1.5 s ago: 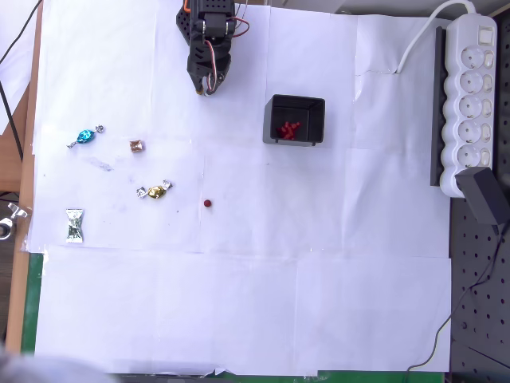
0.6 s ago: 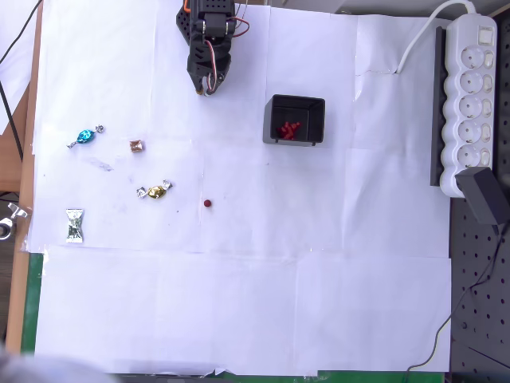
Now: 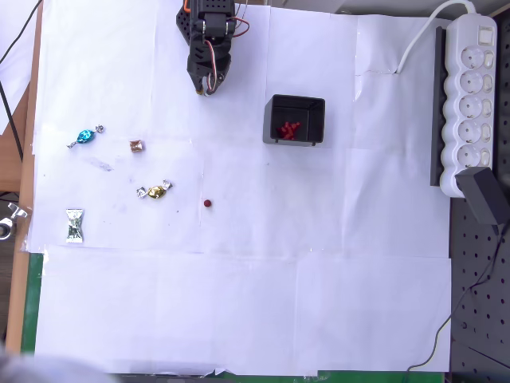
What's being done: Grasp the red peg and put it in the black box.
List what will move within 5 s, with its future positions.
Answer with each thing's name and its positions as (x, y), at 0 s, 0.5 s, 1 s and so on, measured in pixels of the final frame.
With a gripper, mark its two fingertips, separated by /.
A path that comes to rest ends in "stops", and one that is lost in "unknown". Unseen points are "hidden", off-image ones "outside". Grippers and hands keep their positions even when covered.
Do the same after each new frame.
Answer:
black robot gripper: (200, 93)/(206, 94) (200, 111)/(206, 111) (199, 128)/(205, 128) (196, 144)/(202, 144) (198, 147)/(203, 146) (200, 165)/(205, 164) (197, 188)/(213, 188) (193, 195)/(226, 192) (193, 199)/(235, 194) (194, 202)/(239, 194) (196, 204)/(244, 195)

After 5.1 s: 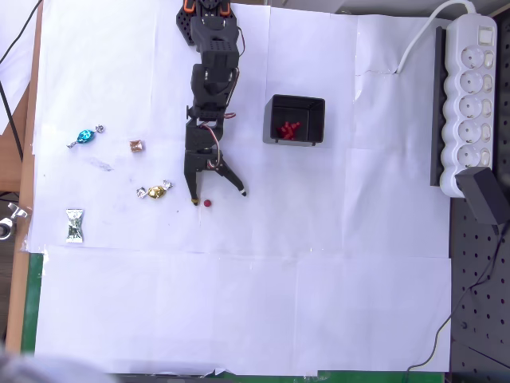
small red peg: (207, 203) (207, 203) (207, 203) (207, 202) (207, 200) (219, 188) (234, 154) (270, 122) (297, 119) (299, 129) (299, 132)
black robot gripper: (196, 204)/(245, 195) (196, 205)/(233, 199) (196, 205)/(222, 204) (198, 203)/(216, 204) (201, 200)/(213, 200) (214, 188)/(224, 188) (230, 156)/(239, 154) (266, 123)/(275, 121) (292, 118)/(301, 117) (296, 124)/(337, 110) (282, 131)/(313, 121)

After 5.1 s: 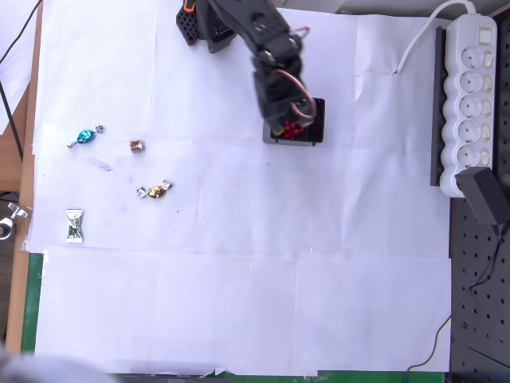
black robot gripper: (278, 132)/(304, 124) (231, 135)/(245, 131) (202, 130)/(209, 129) (200, 111)/(207, 111) (198, 93)/(205, 93) stops

